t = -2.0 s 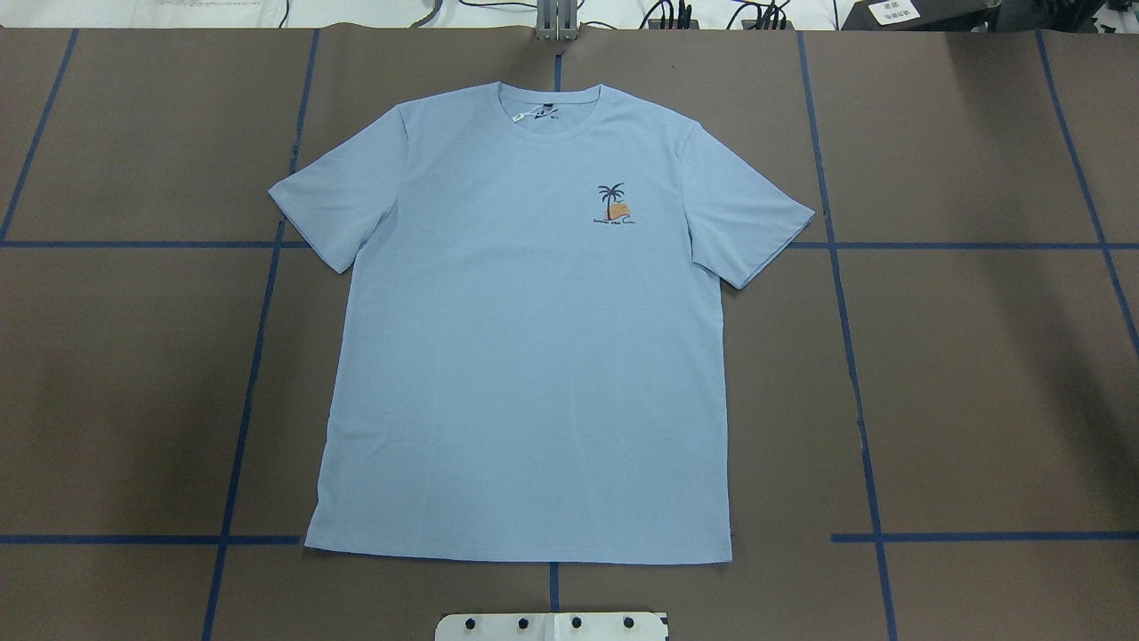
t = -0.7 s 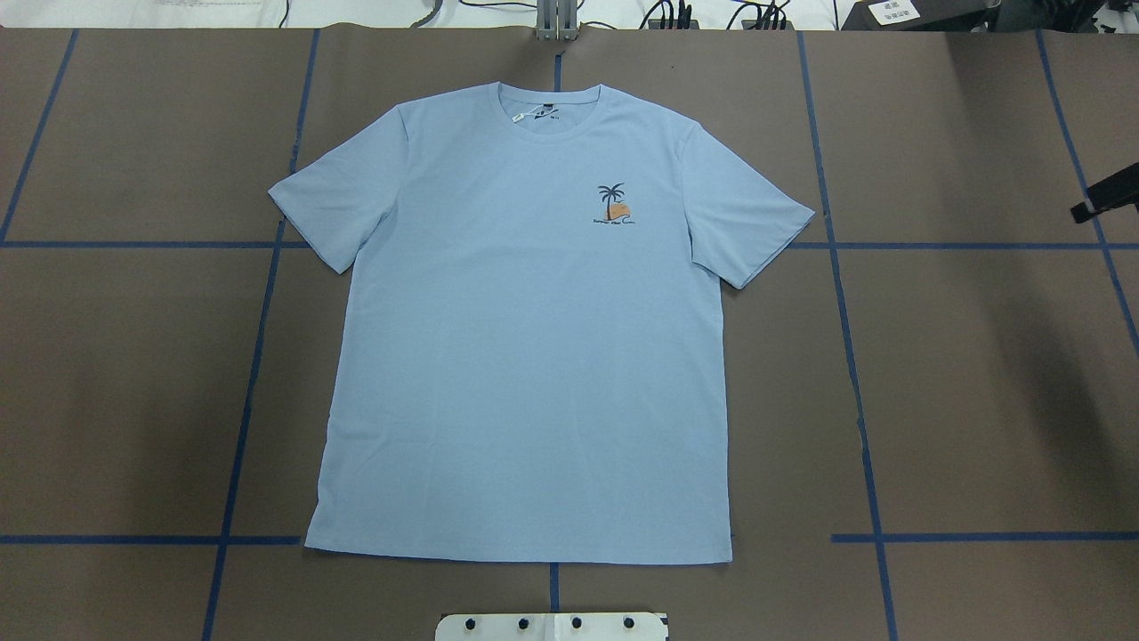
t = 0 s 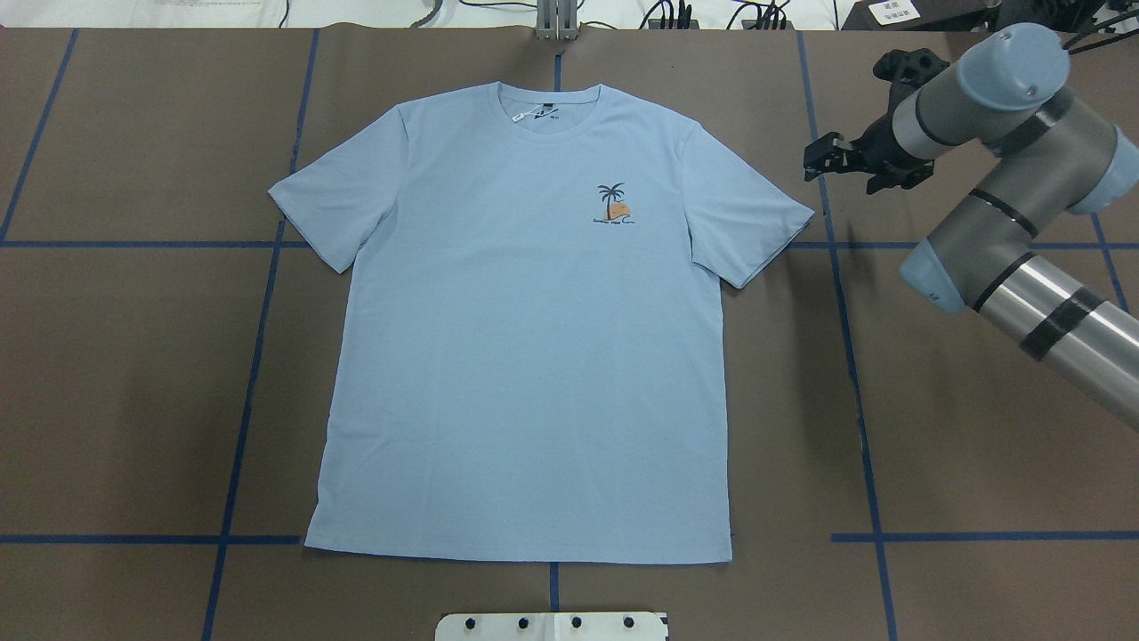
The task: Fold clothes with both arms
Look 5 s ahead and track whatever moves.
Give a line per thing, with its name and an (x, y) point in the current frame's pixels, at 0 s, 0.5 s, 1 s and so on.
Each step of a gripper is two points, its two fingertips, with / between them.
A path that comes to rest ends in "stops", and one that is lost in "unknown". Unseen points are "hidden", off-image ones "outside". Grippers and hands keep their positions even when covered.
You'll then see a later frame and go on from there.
robot's left gripper: outside outside outside outside outside outside outside outside (4, 195)/(56, 196) (185, 191)/(238, 189) (261, 189)/(305, 188)
robot's right gripper: (809, 177)/(866, 189) (772, 180)/(823, 196) (777, 190)/(819, 204) (787, 205)/(828, 219) (793, 211)/(813, 218) (761, 211)/(761, 211) (665, 176)/(666, 176) (583, 181)/(597, 186) (521, 183)/(579, 201) (568, 213)/(629, 233) (602, 226)/(662, 246)

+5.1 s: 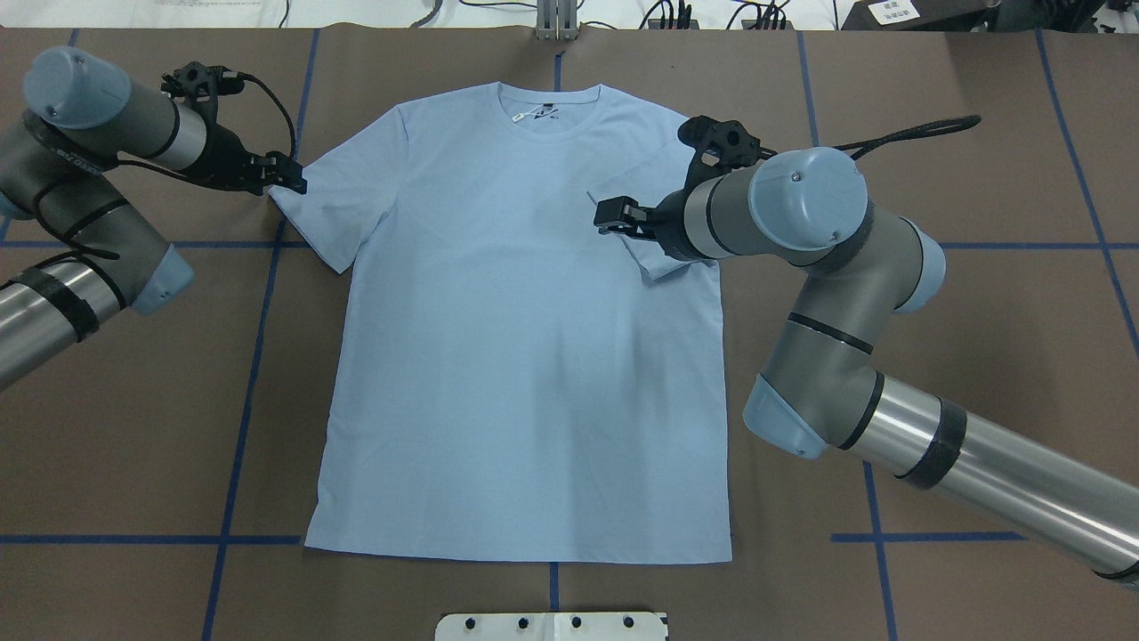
robot's left gripper: (264, 191)/(306, 190) (272, 191)/(305, 190) (316, 172)/(316, 172) (413, 183)/(413, 183) (477, 182)/(480, 181) (485, 210)/(525, 192) (473, 254)/(525, 228) (459, 309)/(515, 282) (453, 313)/(509, 286) (452, 314)/(508, 287) (428, 365)/(483, 339)
robot's right gripper: (603, 227)/(664, 247) (605, 229)/(665, 248) (606, 229)/(666, 249) (610, 230)/(670, 249) (617, 232)/(677, 251) (626, 243)/(685, 263) (668, 354)/(726, 379) (673, 499)/(732, 530) (695, 534)/(746, 562) (714, 540)/(736, 552) (721, 546)/(722, 547)

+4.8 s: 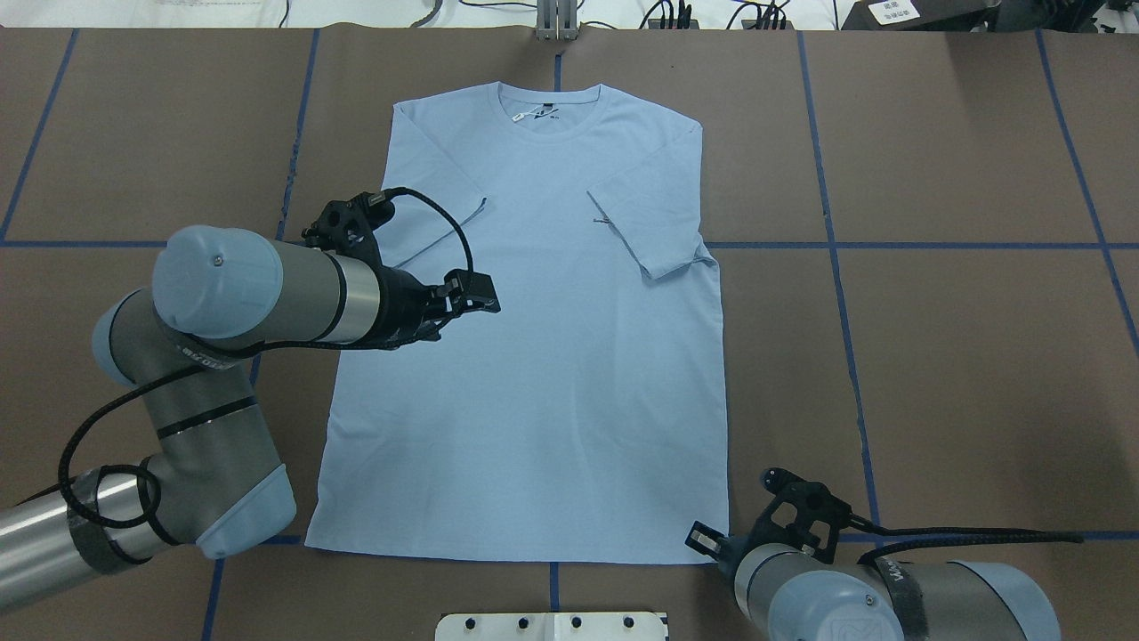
light blue t-shirt: (534, 333) (534, 333) (534, 333) (534, 333) (534, 333) (535, 333) (544, 344) (557, 349) (556, 315) (554, 280) (552, 250)
robot's left gripper: (442, 331)/(497, 305) (381, 439)/(439, 414) (309, 519)/(368, 496) (302, 548)/(355, 528) (292, 550)/(331, 535) (327, 546)/(327, 546) (339, 556)/(340, 556) (347, 596)/(347, 596) (365, 471)/(365, 471) (372, 314)/(372, 314) (354, 216)/(355, 215)
robot's right gripper: (722, 546)/(723, 547) (720, 545)/(721, 546) (721, 543)/(722, 543) (723, 542)/(724, 543) (724, 542)/(726, 543) (725, 541)/(726, 542) (742, 545)/(743, 546) (795, 557)/(797, 557) (765, 451)/(766, 451) (751, 276)/(752, 277) (729, 182)/(730, 182)

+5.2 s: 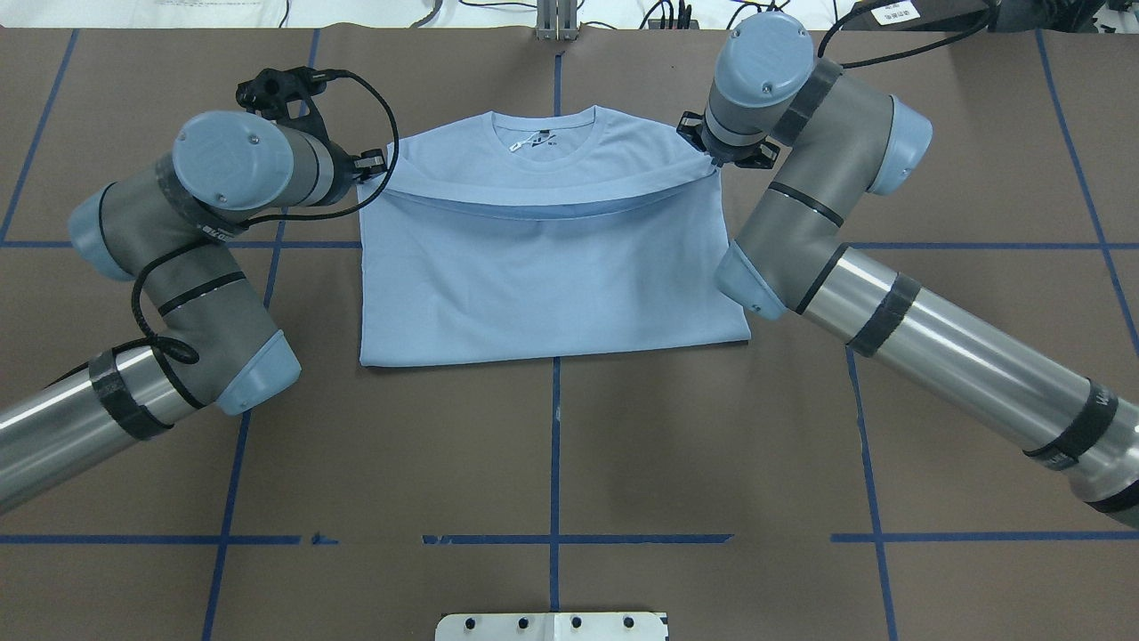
light blue t-shirt: (550, 240) (546, 229) (542, 222) (541, 221) (541, 221) (541, 221) (541, 221) (541, 221) (583, 282) (641, 367) (659, 418)
robot's left gripper: (357, 180)/(358, 180) (364, 146)/(365, 146) (362, 134)/(364, 134) (361, 134)/(374, 131) (364, 133)/(390, 126) (361, 142)/(389, 134) (359, 144)/(387, 136) (357, 147)/(385, 138) (362, 147)/(390, 138) (394, 186)/(425, 170) (418, 304)/(456, 278)
robot's right gripper: (718, 160)/(719, 161) (706, 141)/(707, 142) (707, 139)/(708, 140) (704, 135)/(707, 136) (687, 140)/(729, 160) (706, 256)/(756, 288) (701, 293)/(742, 324) (727, 314)/(731, 317) (764, 353)/(765, 354) (782, 547)/(783, 548) (776, 618)/(797, 631)

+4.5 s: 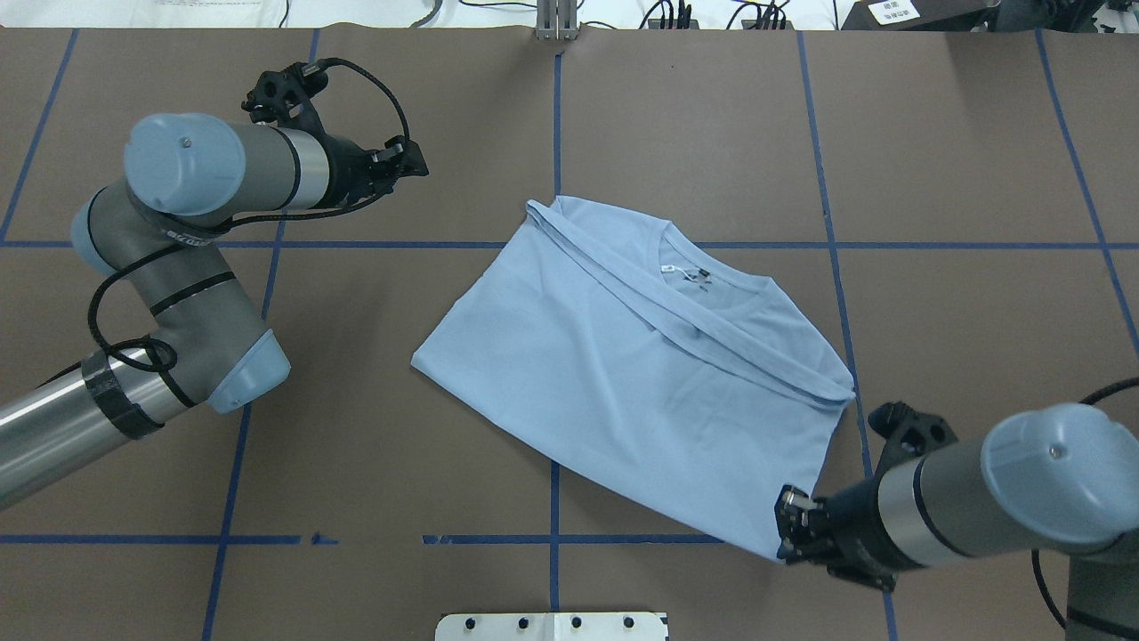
light blue t-shirt: (643, 370) (659, 419) (662, 427) (662, 427) (662, 427) (633, 414) (592, 382) (562, 329) (547, 293) stops
robot's left gripper: (395, 189)/(427, 172) (418, 309)/(456, 283) (431, 403)/(470, 378) (436, 411)/(471, 390) (439, 399)/(459, 387) (428, 350)/(429, 349) (418, 254)/(419, 254) (444, 147)/(445, 147) (455, 119)/(456, 118) (430, 141)/(459, 126) (420, 159)/(450, 144)
robot's right gripper: (782, 554)/(784, 555) (775, 615)/(798, 630) (740, 434)/(797, 482) (738, 392)/(793, 440) (738, 391)/(793, 439) (735, 388)/(790, 435) (722, 384)/(775, 430) (702, 374)/(755, 420) (677, 362)/(730, 408) (628, 365)/(687, 398) (599, 412)/(661, 409)

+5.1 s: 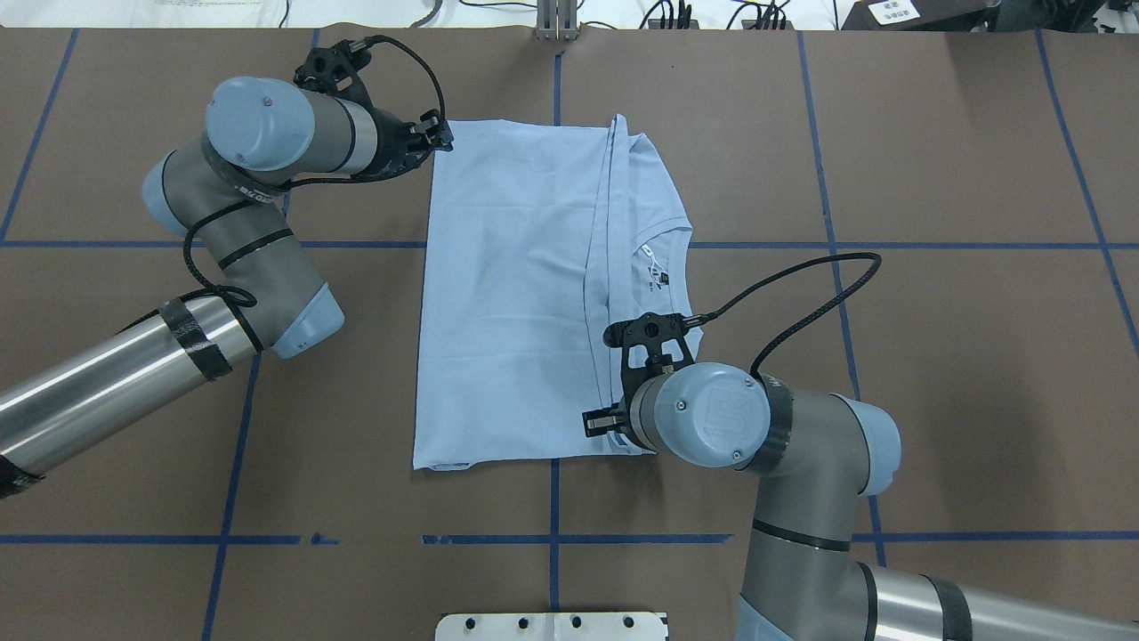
light blue t-shirt: (545, 294) (545, 294) (545, 294) (545, 294) (546, 294) (566, 306) stops
robot's right gripper: (601, 418)/(654, 410) (611, 428)/(636, 416) (606, 444)/(634, 430) (615, 440)/(625, 435) (638, 422)/(639, 422) (685, 449)/(687, 448) (677, 461)/(697, 456) (654, 441)/(706, 447) (636, 425)/(684, 453) (636, 423)/(683, 452) (645, 423)/(692, 453)

